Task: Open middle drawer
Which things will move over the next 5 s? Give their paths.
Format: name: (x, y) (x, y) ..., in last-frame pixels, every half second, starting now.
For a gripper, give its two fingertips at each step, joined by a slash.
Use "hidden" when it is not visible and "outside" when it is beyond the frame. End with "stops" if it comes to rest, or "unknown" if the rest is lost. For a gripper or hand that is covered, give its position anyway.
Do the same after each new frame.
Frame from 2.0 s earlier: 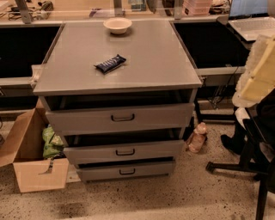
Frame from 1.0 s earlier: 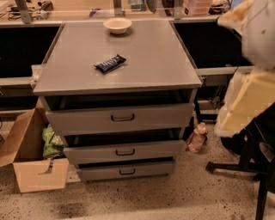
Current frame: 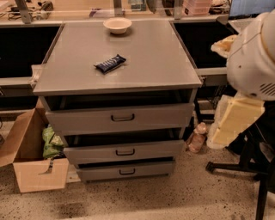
robot gripper: (214, 145)/(212, 47) (203, 160)/(206, 89) (192, 173)/(195, 114) (180, 184)/(184, 130) (174, 190)/(176, 139) (170, 192)/(171, 145) (166, 195)/(166, 152) (163, 188)/(164, 147) (160, 182)/(161, 142) (157, 179)/(156, 140) (154, 176)/(152, 137)

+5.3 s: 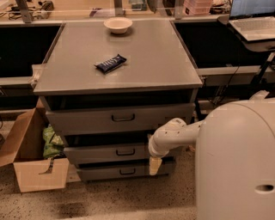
gray drawer with black handle: (124, 148) (124, 148) (124, 148) (124, 148) (124, 150) (124, 151) (124, 151) (124, 152) (124, 154) (125, 156) (125, 157)
robot gripper: (153, 174)/(149, 136) (151, 169)/(148, 138) (149, 165)/(146, 140) (148, 160)/(146, 143) (147, 156)/(147, 148) (149, 169)/(147, 141) (150, 175)/(147, 141) (150, 176)/(147, 145) (149, 173)/(147, 151) (148, 170)/(147, 157) (148, 169)/(147, 159)

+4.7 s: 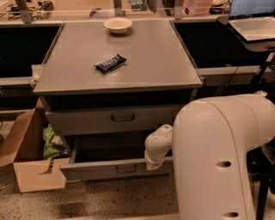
robot gripper: (148, 169)/(147, 159) (148, 169)/(147, 159) (149, 169)/(147, 159) (151, 177)/(147, 154) (153, 186)/(148, 150) (153, 188)/(148, 156) (151, 181)/(147, 162) (150, 179)/(147, 167) stops

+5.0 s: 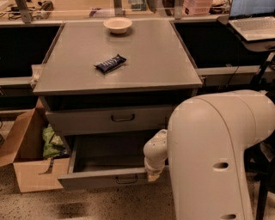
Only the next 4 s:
gray drawer with black handle: (125, 162) (125, 163) (125, 163) (125, 164) (125, 167) (126, 169) (126, 169) stops
robot gripper: (150, 180)/(147, 167) (152, 188)/(147, 166) (153, 195)/(147, 165) (153, 196)/(148, 167) (151, 188)/(149, 177) (151, 192)/(150, 182) (151, 193)/(150, 183) (152, 197)/(151, 186) (152, 197)/(151, 186)

